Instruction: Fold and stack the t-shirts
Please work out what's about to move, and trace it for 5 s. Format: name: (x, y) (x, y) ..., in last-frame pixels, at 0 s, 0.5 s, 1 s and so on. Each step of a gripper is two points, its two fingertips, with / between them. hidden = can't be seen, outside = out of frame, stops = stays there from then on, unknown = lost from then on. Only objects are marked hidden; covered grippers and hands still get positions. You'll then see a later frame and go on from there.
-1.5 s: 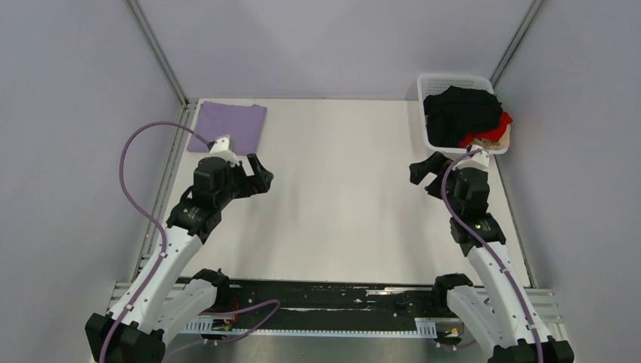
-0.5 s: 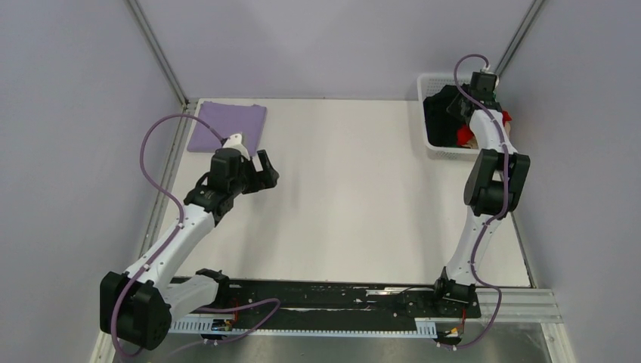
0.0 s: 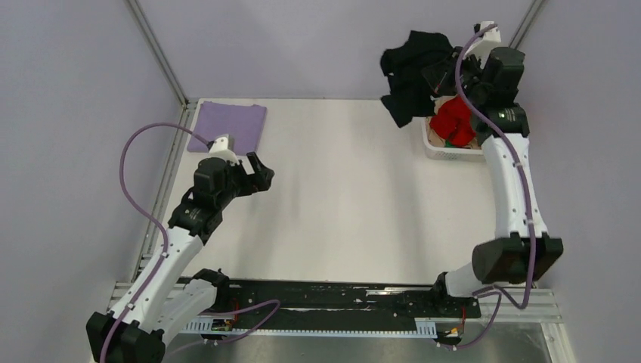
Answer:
black t-shirt: (417, 74) (393, 123) (369, 173) (358, 197) (358, 197) (358, 197) (345, 171) (305, 149) (276, 205) (330, 208) (337, 216)
robot's left gripper: (246, 175)/(272, 171) (239, 182)/(264, 177) (253, 190)/(277, 185) (274, 191)/(297, 184) (301, 179)/(317, 175) (310, 180)/(310, 180) (283, 143)/(283, 143) (208, 106)/(208, 106) (111, 127)/(111, 127) (235, 80)/(237, 80) (255, 118)/(279, 124)
robot's right gripper: (426, 71)/(427, 71) (374, 140)/(378, 139) (390, 172)/(416, 178) (416, 187)/(441, 203) (417, 188)/(439, 206) (406, 191)/(415, 196) (415, 161)/(416, 161) (443, 127)/(444, 127) (484, 172)/(486, 170) (445, 105)/(446, 105) (401, 118)/(429, 124)

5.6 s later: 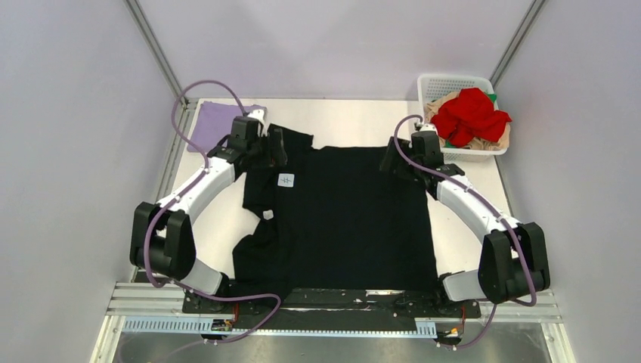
black t-shirt: (337, 218) (337, 218) (333, 211) (330, 206) (330, 203) (331, 188) (330, 176) stops
robot's left gripper: (260, 160)/(285, 158) (256, 187)/(279, 179) (250, 169)/(273, 161) (267, 156)/(292, 153) (280, 155)/(303, 148) (286, 132)/(306, 124) (288, 129)/(307, 121) (261, 178)/(288, 171) (254, 250)/(274, 242) (260, 252)/(271, 249) (268, 252)/(268, 252)
robot's right gripper: (381, 164)/(408, 171) (382, 187)/(407, 197) (388, 174)/(412, 186) (383, 168)/(409, 176) (375, 164)/(400, 171) (379, 144)/(403, 153) (380, 132)/(405, 138) (381, 160)/(407, 168) (390, 181)/(417, 190) (401, 186)/(428, 199) (417, 216)/(438, 237)

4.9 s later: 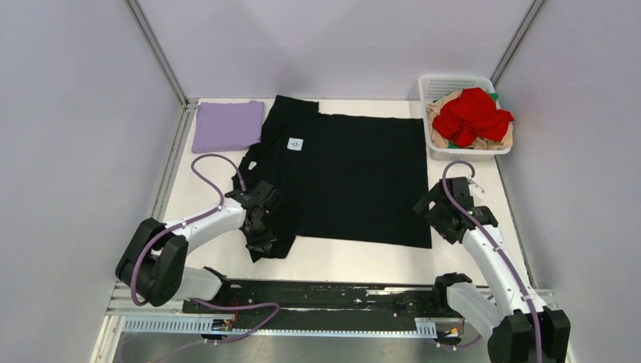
black t-shirt: (330, 178) (330, 178) (330, 183) (332, 183) (332, 170) (332, 165) (335, 160) stops
robot's left gripper: (268, 251)/(268, 251) (270, 254)/(270, 254) (270, 259)/(270, 259) (278, 245)/(278, 245) (280, 197)/(280, 197) (276, 177)/(276, 177) (265, 151)/(289, 149) (271, 163)/(294, 156) (289, 175)/(310, 166) (294, 138)/(315, 131) (285, 141)/(308, 137)
robot's right gripper: (417, 211)/(440, 231) (416, 237)/(431, 254) (425, 238)/(425, 239) (426, 231)/(426, 232) (423, 204)/(424, 204) (423, 184)/(424, 185) (424, 165)/(431, 170) (400, 166)/(425, 181) (386, 175)/(409, 188) (388, 175)/(411, 187) (388, 171)/(413, 182)

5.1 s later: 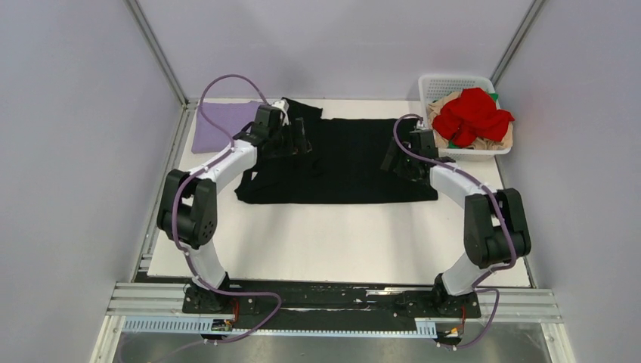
black t-shirt: (335, 160) (338, 166) (335, 202) (335, 212) stops
robot's left gripper: (286, 151)/(309, 147) (285, 185)/(308, 180) (274, 232)/(299, 226) (267, 235)/(293, 227) (271, 158)/(298, 152) (269, 135)/(292, 132) (275, 140)/(290, 139) (287, 145)/(288, 145) stops
robot's right gripper: (383, 166)/(408, 175) (384, 186)/(409, 197) (387, 222)/(413, 236) (392, 224)/(419, 239) (401, 181)/(427, 195) (406, 183)/(432, 197) (408, 183)/(434, 197) (411, 176)/(437, 190) (409, 150)/(434, 162) (401, 157)/(424, 164) (414, 163)/(424, 167)

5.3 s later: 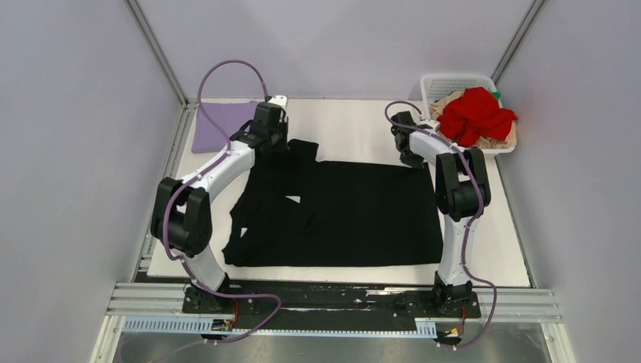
black t-shirt: (334, 212) (334, 212) (334, 224) (334, 228) (334, 230) (334, 230) (334, 230) (334, 231) (336, 227) (341, 211) (337, 187)
robot's left gripper: (284, 142)/(284, 142) (284, 154)/(284, 154) (271, 186)/(271, 186) (266, 211)/(266, 211) (253, 233)/(278, 228) (284, 214)/(307, 209) (274, 236)/(299, 231) (259, 247)/(286, 240) (277, 229)/(300, 218) (295, 176)/(310, 158) (329, 122)/(339, 107)
robot's right gripper: (419, 167)/(420, 167) (416, 170)/(417, 171) (420, 191)/(421, 191) (422, 203)/(423, 204) (415, 200)/(444, 215) (397, 192)/(425, 206) (395, 201)/(422, 213) (394, 200)/(422, 212) (385, 196)/(411, 207) (379, 202)/(404, 212) (331, 233)/(352, 232)

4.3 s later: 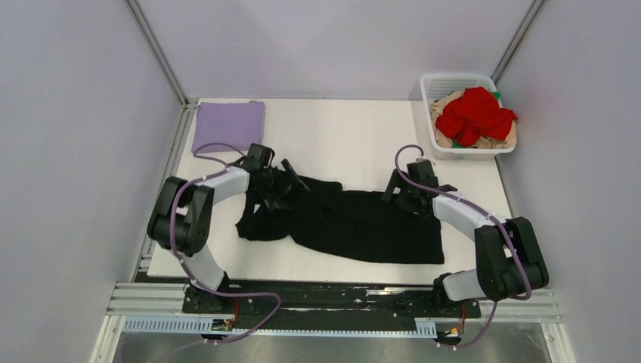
black t-shirt: (343, 220) (339, 195) (335, 175) (335, 175) (335, 175) (335, 176) (335, 178) (335, 169) (334, 157) (334, 151) (334, 150)
robot's left gripper: (289, 208)/(307, 190) (315, 128)/(327, 112) (336, 117)/(346, 104) (311, 117)/(335, 110) (286, 251)/(310, 250) (302, 251)/(308, 250) (302, 254)/(302, 254) (313, 210)/(313, 210) (308, 171)/(308, 171) (309, 158)/(309, 158) (298, 152)/(316, 147)
robot's right gripper: (383, 199)/(409, 210) (347, 228)/(369, 231) (330, 234)/(353, 230) (351, 210)/(376, 213) (364, 247)/(382, 250) (370, 254)/(374, 255) (369, 263)/(370, 263) (360, 221)/(360, 221) (363, 175)/(364, 175) (362, 162)/(363, 162) (358, 148)/(376, 155)

